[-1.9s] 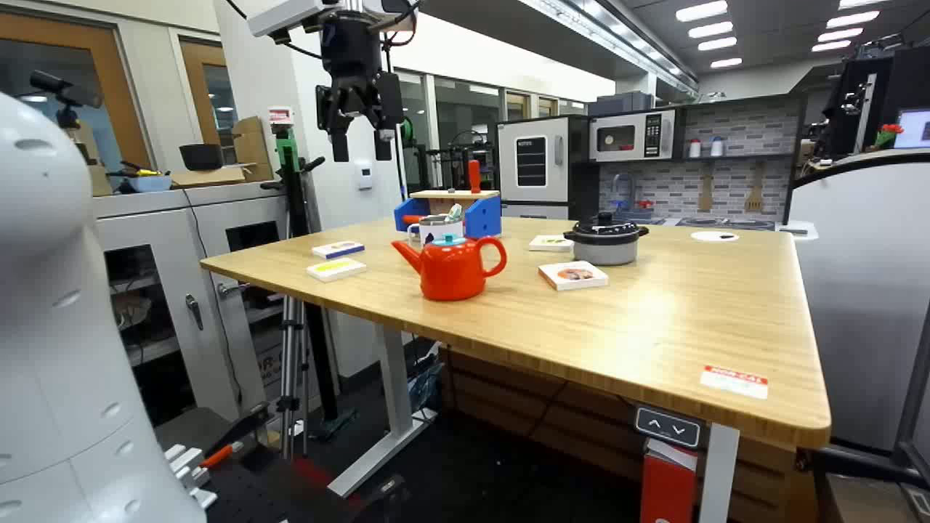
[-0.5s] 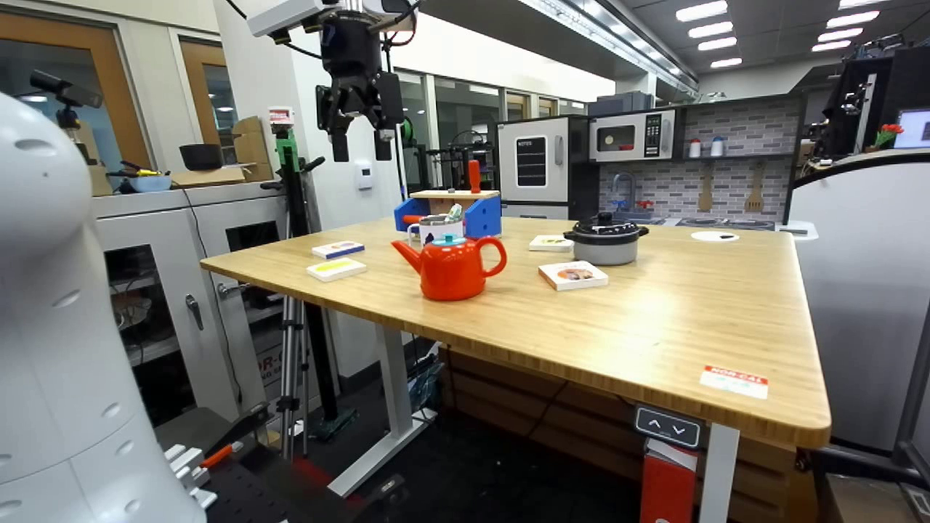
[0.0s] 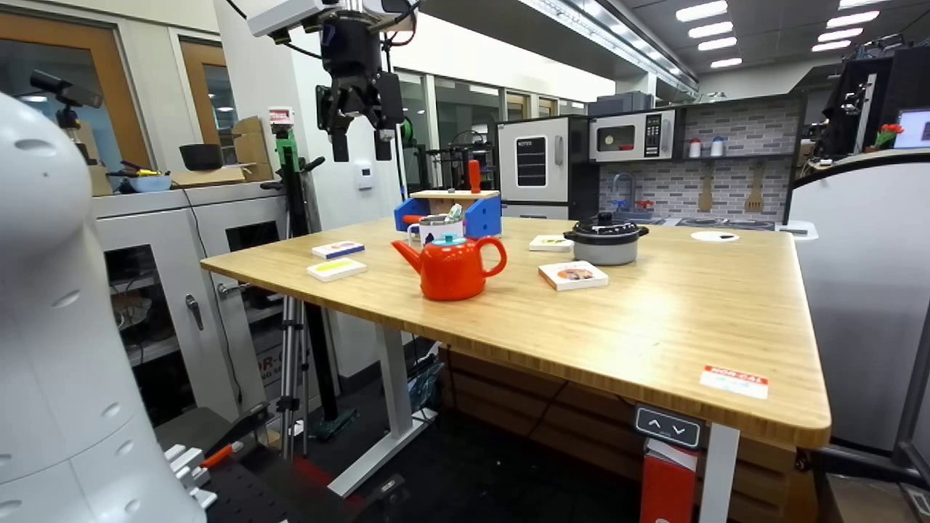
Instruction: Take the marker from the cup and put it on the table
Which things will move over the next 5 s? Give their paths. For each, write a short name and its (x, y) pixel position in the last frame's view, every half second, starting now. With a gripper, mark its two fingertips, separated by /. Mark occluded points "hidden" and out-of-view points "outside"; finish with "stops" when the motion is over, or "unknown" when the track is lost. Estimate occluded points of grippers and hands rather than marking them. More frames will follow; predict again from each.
gripper: (385, 160)/(344, 162) (385, 160)/(344, 162) (385, 160)/(344, 162) (394, 154)/(353, 158) (421, 141)/(378, 149) (422, 141)/(380, 149) (422, 141)/(380, 150) (439, 150)/(395, 156) (434, 157)/(390, 163) (452, 152)/(409, 158) (465, 152)/(423, 158)

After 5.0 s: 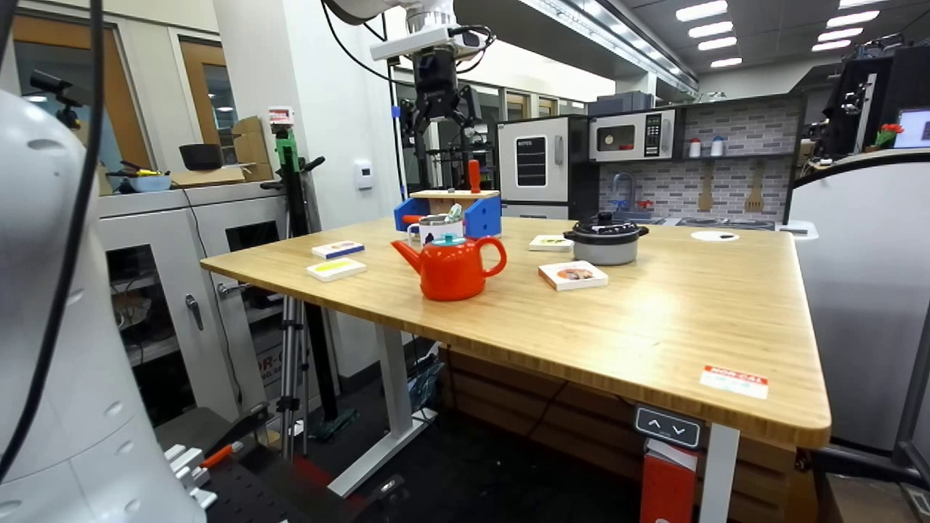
gripper: (465, 152)/(423, 158) (463, 152)/(422, 159) (453, 152)/(412, 158) (453, 169)/(416, 173) (461, 178)/(425, 181) (460, 179)/(424, 178) (467, 193)/(433, 193) (462, 189)/(428, 190) (462, 190)/(428, 190) (449, 189)/(427, 188) (444, 190)/(425, 188)

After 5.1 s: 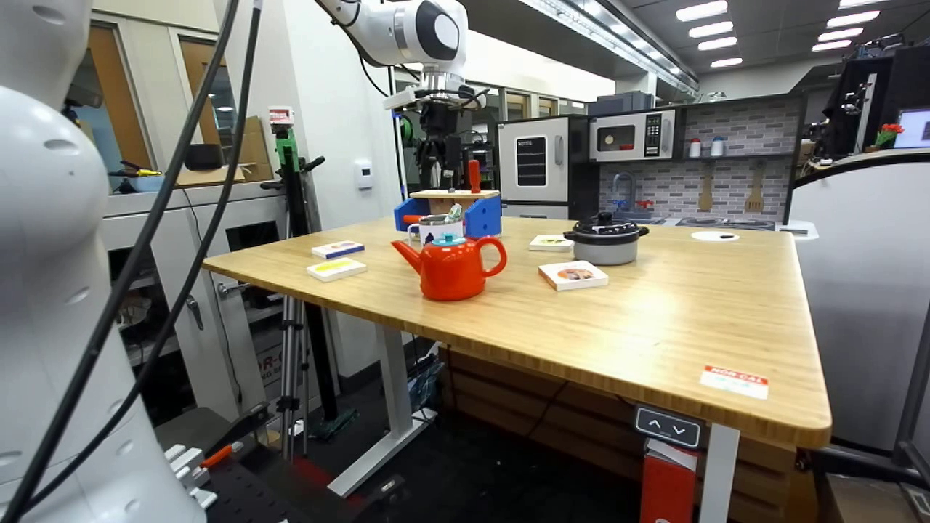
gripper: (445, 190)/(425, 188) (458, 194)/(439, 193) (462, 205)/(442, 203) (474, 206)/(454, 203) (470, 208)/(451, 206) (468, 209)/(448, 207) (467, 211)/(448, 209) (467, 211)/(447, 209) (460, 217)/(445, 215) stops

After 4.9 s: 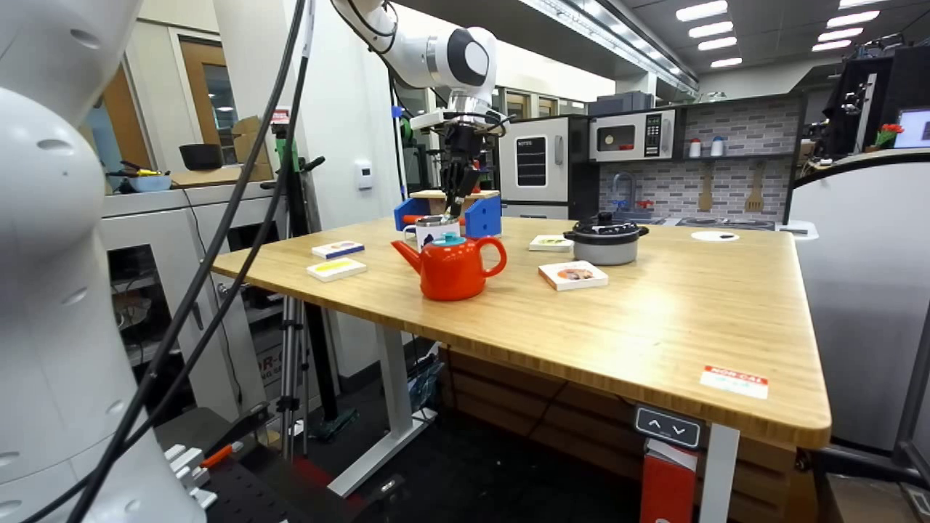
green and white marker: (440, 228) (440, 228) (439, 229) (437, 214) (436, 202) (438, 193) (433, 186) (427, 179) (403, 189) (385, 209) (376, 222)
gripper: (454, 216)/(450, 215) (454, 216)/(450, 215) (453, 216)/(448, 215) (450, 202)/(445, 201) (449, 185)/(444, 185) (453, 174)/(447, 174) (454, 157)/(448, 158) (439, 155)/(433, 155) (418, 160)/(412, 161) (401, 185)/(394, 186) (389, 198)/(382, 198)

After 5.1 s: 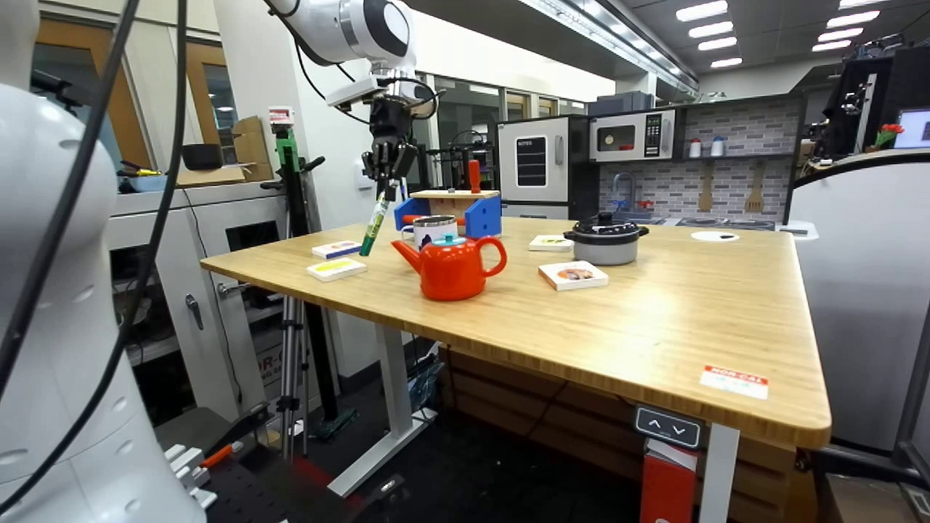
green and white marker: (375, 224) (396, 244) (405, 243) (405, 237) (398, 235) (386, 237) (372, 243) (385, 250) (384, 250) (385, 255) (386, 260)
gripper: (390, 202)/(383, 203) (413, 234)/(406, 236) (417, 220)/(409, 222) (417, 216)/(410, 218) (407, 211)/(400, 214) (399, 216)/(391, 218) (381, 222)/(373, 225) (396, 230)/(388, 232) (393, 230)/(385, 232) (400, 229)/(379, 234) (409, 220)/(376, 228)

